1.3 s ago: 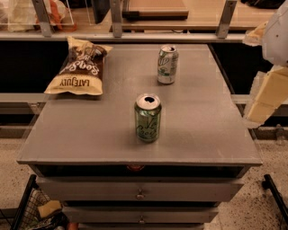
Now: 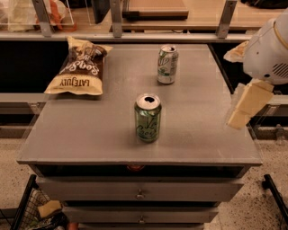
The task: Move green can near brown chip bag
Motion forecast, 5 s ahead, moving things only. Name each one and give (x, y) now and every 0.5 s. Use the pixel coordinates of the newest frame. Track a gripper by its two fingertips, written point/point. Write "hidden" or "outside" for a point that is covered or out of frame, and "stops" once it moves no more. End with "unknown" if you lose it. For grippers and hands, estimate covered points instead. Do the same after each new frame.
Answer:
green soda can: (148, 118) (148, 118) (148, 118) (148, 118) (148, 118) (148, 118) (146, 113) (147, 111) (151, 101) (148, 94) (145, 87)
robot gripper: (230, 124)/(225, 57) (201, 131)/(194, 71) (184, 135)/(177, 79) (174, 138)/(167, 84) (165, 142)/(159, 88) (154, 142)/(150, 93) (146, 129)/(146, 102) (146, 126)/(147, 100) (150, 116)/(151, 89) (147, 109)/(149, 83) (144, 102)/(146, 76)

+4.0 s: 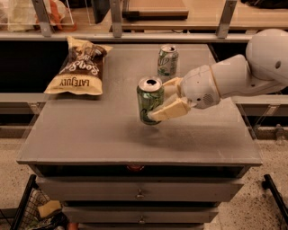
green soda can: (151, 101) (148, 94) (145, 87) (137, 81) (122, 77) (112, 74) (110, 72) (107, 69) stops
robot gripper: (150, 116)/(151, 89) (147, 109)/(149, 83) (144, 102)/(146, 76) (136, 95)/(138, 71) (120, 90)/(123, 68) (110, 86)/(113, 66) (108, 83)/(111, 64) (106, 81)/(109, 62) (105, 80)/(108, 62) (105, 80)/(108, 61) (106, 86)/(110, 52)

